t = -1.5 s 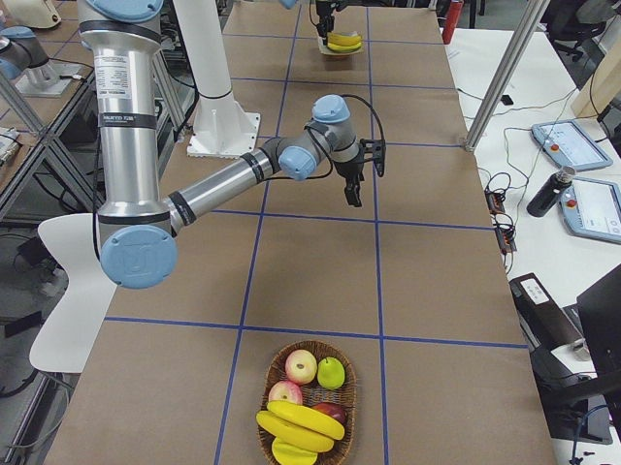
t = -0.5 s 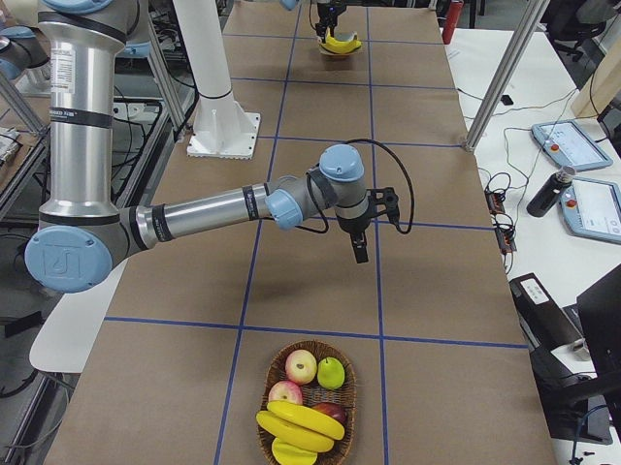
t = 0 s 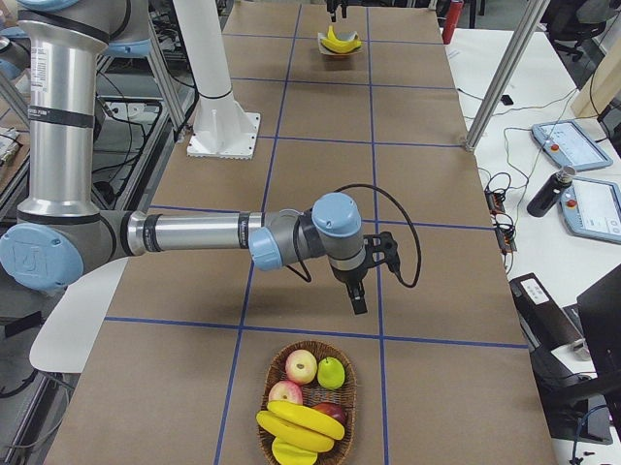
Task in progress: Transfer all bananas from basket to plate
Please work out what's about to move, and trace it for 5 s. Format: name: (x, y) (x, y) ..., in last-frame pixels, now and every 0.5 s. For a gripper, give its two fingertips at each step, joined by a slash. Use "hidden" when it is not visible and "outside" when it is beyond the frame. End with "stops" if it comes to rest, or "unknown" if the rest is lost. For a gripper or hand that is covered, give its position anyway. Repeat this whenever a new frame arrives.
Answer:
yellow banana: (307, 418) (307, 418) (307, 418) (307, 418) (307, 418) (306, 419) (310, 417) (328, 405) (345, 353) (361, 275) (377, 201)
robot's left gripper: (344, 22)/(334, 26) (352, 16)/(342, 19) (352, 16)/(343, 18) (352, 15)/(342, 17) (352, 14)/(342, 17) (352, 14)/(342, 16) (352, 14)/(342, 16) (352, 14)/(342, 17) (355, 14)/(346, 16) (359, 23)/(351, 22) (352, 34)/(344, 29)
robot's right gripper: (353, 277)/(361, 310) (334, 338)/(341, 375) (320, 380)/(318, 422) (317, 401)/(309, 441) (311, 407)/(302, 445) (307, 414)/(301, 439) (308, 415)/(304, 434) (326, 402)/(324, 421) (350, 360)/(348, 379) (365, 279)/(361, 296) (379, 194)/(374, 209)

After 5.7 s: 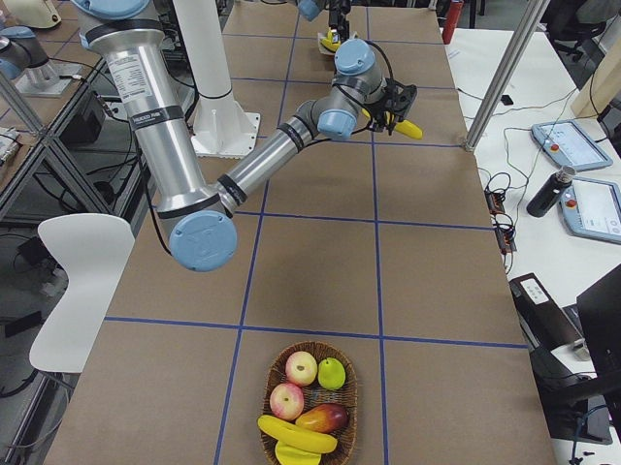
yellow banana: (392, 122) (374, 102) (357, 84) (353, 77) (350, 70) (348, 65) hidden hidden hidden hidden (348, 43)
robot's left gripper: (343, 53)/(336, 47) (339, 60)/(331, 54) (337, 63)/(329, 56) (335, 64)/(327, 58) (335, 65)/(327, 59) (334, 66)/(328, 62) (334, 66)/(331, 64) (335, 66)/(332, 64) (337, 63)/(334, 61) (340, 50)/(337, 50) (339, 40)/(334, 42)
robot's right gripper: (394, 117)/(388, 129) (370, 90)/(365, 101) (357, 77)/(352, 88) (353, 65)/(348, 76) (348, 64)/(344, 75) (347, 59)/(342, 70) (347, 58)/(342, 69) (353, 57)/(347, 78) (377, 85)/(368, 109) (380, 148)/(375, 171) (373, 204)/(373, 230)

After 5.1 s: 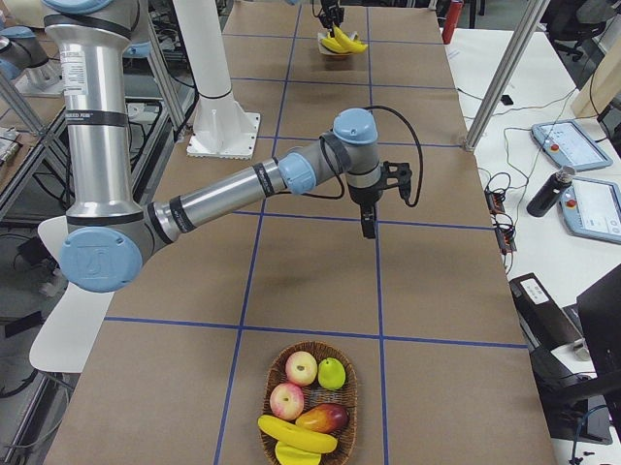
robot's left gripper: (338, 38)/(333, 41) (336, 37)/(330, 40) (337, 40)/(329, 44) (344, 36)/(329, 42) (352, 36)/(339, 40) stops
robot's right gripper: (372, 211)/(372, 239) (362, 256)/(367, 288) (360, 263)/(365, 296) (354, 273)/(359, 307) (332, 338)/(338, 378) (315, 392)/(317, 435) (304, 409)/(303, 453) (303, 426)/outside (304, 422)/outside (305, 418)/(302, 460) (305, 422)/(303, 453)

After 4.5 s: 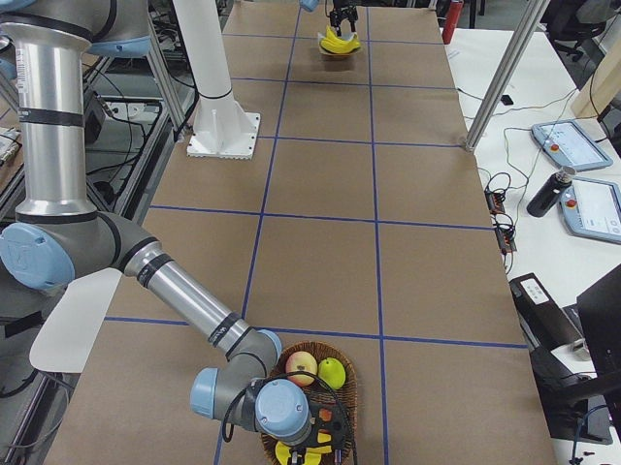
yellow banana: (297, 436) (297, 438) (308, 436) (333, 371) (360, 290) (382, 215) (389, 155) (385, 115) (368, 98) (354, 85) (346, 79)
robot's left gripper: (353, 36)/(340, 40) (354, 36)/(340, 40) (354, 36)/(340, 40) (355, 36)/(343, 40) (364, 43)/(355, 43) (364, 55)/(357, 51) (352, 74)/(346, 67) (341, 77)/(334, 67) (329, 79)/(322, 68) (321, 83)/(313, 72) (319, 84)/(313, 75)
robot's right gripper: (305, 418)/(302, 459) (305, 423)/(303, 453) (314, 430)/(315, 450) (347, 386)/(348, 406) (373, 299)/(370, 316) (391, 204)/(385, 218) (397, 149)/(390, 162) (387, 110)/(380, 121) (366, 93)/(360, 104) (351, 81)/(347, 92) (342, 76)/(338, 86)

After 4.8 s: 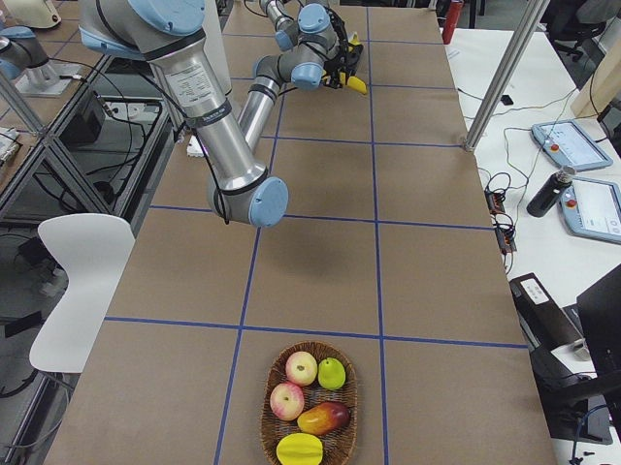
yellow banana: (346, 79) (345, 79) (344, 79) (346, 68) (350, 50) (347, 41) (341, 38) (335, 37) (332, 44) stops
robot's left gripper: (320, 84)/(312, 73) (318, 84)/(314, 79) (319, 85)/(316, 81) (327, 77)/(323, 75) (335, 58)/(331, 58) (335, 41)/(330, 43) (327, 34)/(321, 37) (328, 35)/(322, 39) (334, 34)/(320, 42) (342, 29)/(330, 36) (347, 10)/(338, 17)
robot's right gripper: (345, 77)/(341, 88) (341, 76)/(337, 87) (345, 68)/(339, 87) (364, 84)/(356, 109) (366, 139)/(360, 162) (366, 189)/(364, 212) (362, 233)/(364, 257) (361, 243)/(364, 267) (362, 243)/(365, 268) (361, 247)/(363, 274) (355, 261)/(354, 289)

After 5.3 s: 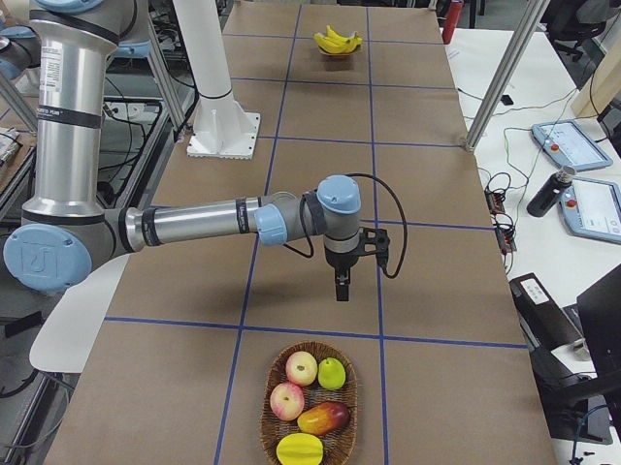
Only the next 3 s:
robot's right gripper: (344, 271)/(344, 300) (324, 283)/(324, 315) (312, 294)/(310, 327) (306, 298)/(303, 331) stops

